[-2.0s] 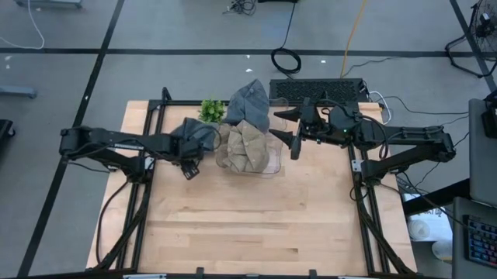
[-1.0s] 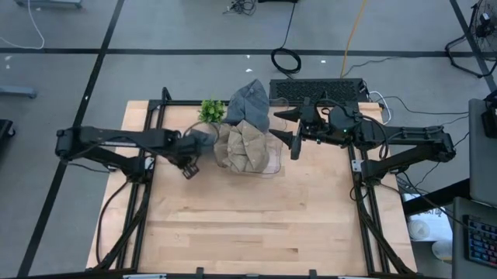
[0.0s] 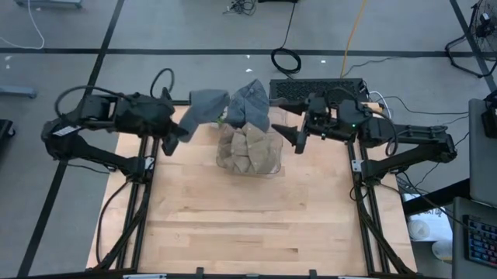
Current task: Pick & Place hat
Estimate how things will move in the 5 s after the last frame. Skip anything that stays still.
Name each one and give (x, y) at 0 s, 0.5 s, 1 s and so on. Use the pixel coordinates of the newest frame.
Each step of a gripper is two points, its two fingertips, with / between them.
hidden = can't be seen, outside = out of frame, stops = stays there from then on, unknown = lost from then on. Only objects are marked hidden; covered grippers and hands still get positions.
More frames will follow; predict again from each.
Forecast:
blue baseball cap: (203, 110) (224, 103) (216, 106) (251, 111) (275, 109) (277, 108) (276, 109) (281, 114) (273, 125) (265, 137) (256, 149)
robot's left gripper: (188, 131)/(188, 132) (202, 126)/(202, 127) (194, 133)/(194, 133) (225, 136)/(224, 137) (247, 134)/(247, 135) (249, 128)/(249, 128) (251, 127)/(246, 134) (237, 116)/(230, 130) (227, 93)/(223, 106) (227, 96)/(224, 107) (234, 111)/(229, 122)
robot's right gripper: (272, 125)/(279, 107) (273, 126)/(277, 107) (275, 121)/(277, 101) (279, 126)/(275, 106) (291, 141)/(278, 121) (284, 126)/(283, 125) (285, 127)/(284, 127) (293, 134)/(293, 134) (290, 154)/(290, 154) (287, 160)/(287, 160) (277, 163)/(276, 163)

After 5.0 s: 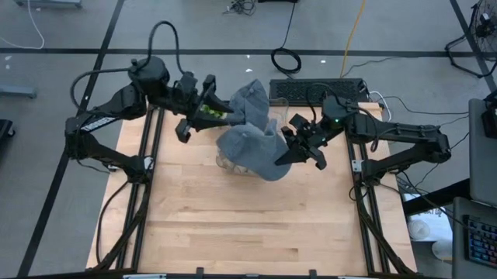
blue baseball cap: (256, 150) (254, 149) (253, 147) (250, 139) (234, 126) (215, 106) (217, 93) (232, 84) (245, 86) (258, 94) (265, 97)
robot's left gripper: (235, 112)/(229, 123) (241, 130)/(236, 140) (239, 133)/(239, 134) (238, 123)/(238, 123) (224, 101)/(224, 101) (208, 85)/(208, 85) (210, 75)/(210, 75) (228, 63)/(228, 63) (250, 62)/(250, 62) (267, 74)/(267, 74) (274, 82)/(274, 82)
robot's right gripper: (276, 163)/(276, 163) (276, 162)/(276, 162) (276, 162)/(275, 161) (274, 145)/(272, 143) (283, 121)/(283, 112) (284, 111)/(287, 100) (301, 103)/(305, 92) (321, 95)/(326, 84) stops

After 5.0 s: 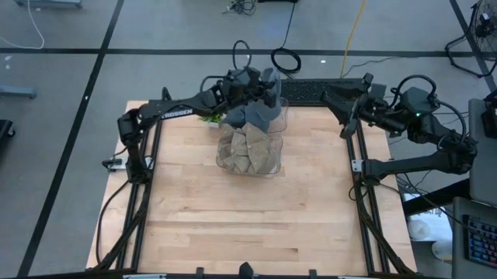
blue baseball cap: (265, 97) (268, 106) (267, 108) stops
robot's left gripper: (274, 82)/(274, 82) (278, 94)/(278, 94) (268, 98)/(268, 98) (258, 103)/(258, 103) (259, 102)/(260, 102) (263, 95)/(267, 97) (253, 83)/(266, 86) (237, 68)/(247, 79) (205, 75)/(210, 92) (182, 100)/(185, 116) (178, 122)/(181, 137)
robot's right gripper: (323, 99)/(327, 87) (322, 100)/(327, 88) (319, 102)/(323, 90) (312, 104)/(317, 93) (311, 105)/(316, 93) (311, 105)/(316, 93) (311, 105)/(316, 93) (310, 106)/(315, 95) (308, 122)/(309, 110) (312, 129)/(312, 118) (308, 146)/(308, 136)

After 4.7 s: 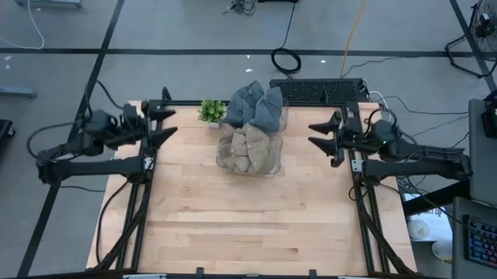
robot's left gripper: (179, 111)/(181, 127) (181, 128)/(184, 142) (191, 138)/(194, 151) (193, 142)/(196, 155) (197, 150)/(197, 163) stops
robot's right gripper: (309, 136)/(309, 125) (309, 150)/(308, 141) (308, 156)/(307, 148) (305, 150)/(308, 143) (305, 155)/(309, 150) stops

